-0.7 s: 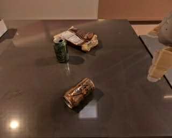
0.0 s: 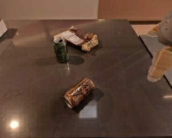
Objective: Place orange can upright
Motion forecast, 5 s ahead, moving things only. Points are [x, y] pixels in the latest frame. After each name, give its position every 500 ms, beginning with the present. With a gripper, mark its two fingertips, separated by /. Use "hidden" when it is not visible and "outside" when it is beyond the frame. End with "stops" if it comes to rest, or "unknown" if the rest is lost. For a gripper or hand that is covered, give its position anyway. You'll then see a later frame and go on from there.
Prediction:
orange soda can: [79, 93] [79, 93] [79, 93] [79, 93] [79, 93] [79, 93] [79, 93] [81, 91] [81, 87] [81, 77] [83, 60]
robot gripper: [152, 80]/[147, 34] [138, 84]/[124, 37] [124, 88]/[101, 39] [108, 95]/[77, 53] [100, 100]/[64, 64] [96, 103]/[58, 72] [95, 105]/[58, 77] [90, 100]/[72, 84] [87, 95]/[75, 81] [87, 87]/[76, 71] [88, 71]/[80, 55]

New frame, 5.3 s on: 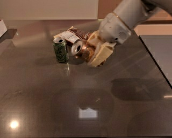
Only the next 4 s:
orange soda can: [89, 53] [97, 50] [105, 47] [109, 50] [109, 54] [105, 57] [103, 60] [101, 62] [99, 64]
robot gripper: [91, 65]/[85, 50] [96, 61]/[94, 46] [101, 57]/[103, 43] [105, 59]/[107, 45] [104, 63]/[106, 49] [100, 66]/[103, 52] [98, 68]/[101, 55] [96, 70]/[99, 57] [95, 72]/[98, 58]

